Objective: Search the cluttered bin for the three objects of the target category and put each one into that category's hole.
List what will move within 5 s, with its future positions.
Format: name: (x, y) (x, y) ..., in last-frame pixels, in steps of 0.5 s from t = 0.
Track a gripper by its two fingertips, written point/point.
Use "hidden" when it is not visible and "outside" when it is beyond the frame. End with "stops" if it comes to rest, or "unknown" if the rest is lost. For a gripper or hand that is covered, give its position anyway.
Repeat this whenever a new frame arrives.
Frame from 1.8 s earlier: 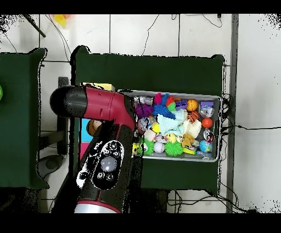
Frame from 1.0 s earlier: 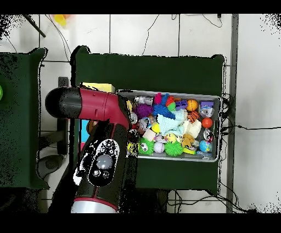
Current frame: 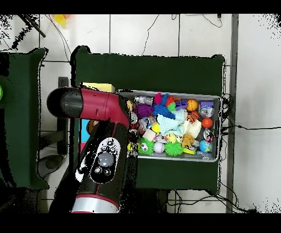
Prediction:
gripper: (99, 95)/(99, 95) (99, 95)/(99, 95) (99, 95)/(99, 95) (99, 96)/(99, 96) (100, 97)/(100, 97) (102, 98)/(102, 98) (102, 98)/(102, 98) (101, 97)/(103, 98) (97, 94)/(103, 98) (97, 94)/(103, 98) (100, 97)/(100, 97)

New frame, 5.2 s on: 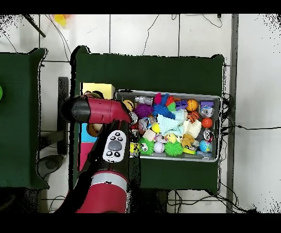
gripper: (100, 97)/(100, 97) (100, 97)/(100, 97) (97, 95)/(97, 95) (94, 93)/(94, 93) (91, 90)/(99, 95) (91, 89)/(99, 94) (102, 85)/(110, 91) (113, 84)/(121, 90) (127, 83)/(135, 89) (144, 106)/(152, 113) (145, 124)/(153, 130)

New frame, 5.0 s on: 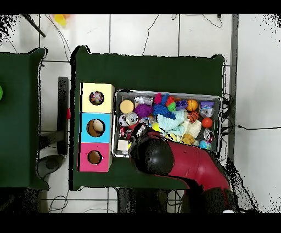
gripper: (143, 127)/(152, 132) (138, 131)/(146, 133) (137, 135)/(146, 137) (143, 131)/(151, 134) (149, 134)/(157, 137) (145, 144)/(153, 144) (140, 152)/(147, 152) (141, 149)/(149, 149) (147, 142)/(155, 142) (144, 141)/(152, 141) (143, 142)/(151, 141)

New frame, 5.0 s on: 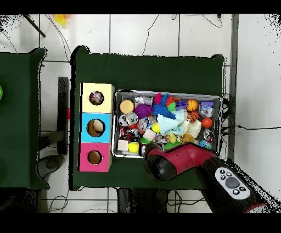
gripper: (142, 142)/(151, 141) (155, 141)/(163, 141) (168, 142)/(176, 143) (167, 142)/(175, 142) (163, 144)/(171, 144) (161, 145)/(168, 144) (161, 141)/(169, 141) stops

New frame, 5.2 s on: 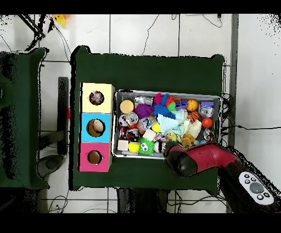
gripper: (161, 139)/(169, 139) (160, 138)/(168, 138) (162, 138)/(166, 138) (162, 137)/(162, 137) (165, 135)/(165, 135) (175, 131)/(175, 131) (170, 130)/(175, 131) (165, 132)/(174, 133) (159, 138)/(167, 138) (156, 141)/(165, 140) (156, 139)/(164, 138)

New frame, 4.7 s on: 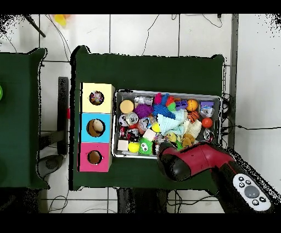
crumpled pink and white wrapper: (161, 139) (161, 139) (161, 139) (161, 139) (161, 139) (161, 139) (161, 139) (162, 139) (164, 139) (169, 141) (165, 139)
gripper: (156, 140)/(165, 140) (156, 138)/(164, 137) (160, 136)/(169, 135) (163, 134)/(171, 134) (160, 137)/(168, 137) (161, 138)/(169, 138) (158, 136)/(166, 135) (165, 135)/(165, 135) (168, 135)/(168, 135) (180, 140)/(180, 140) (177, 139)/(177, 139)

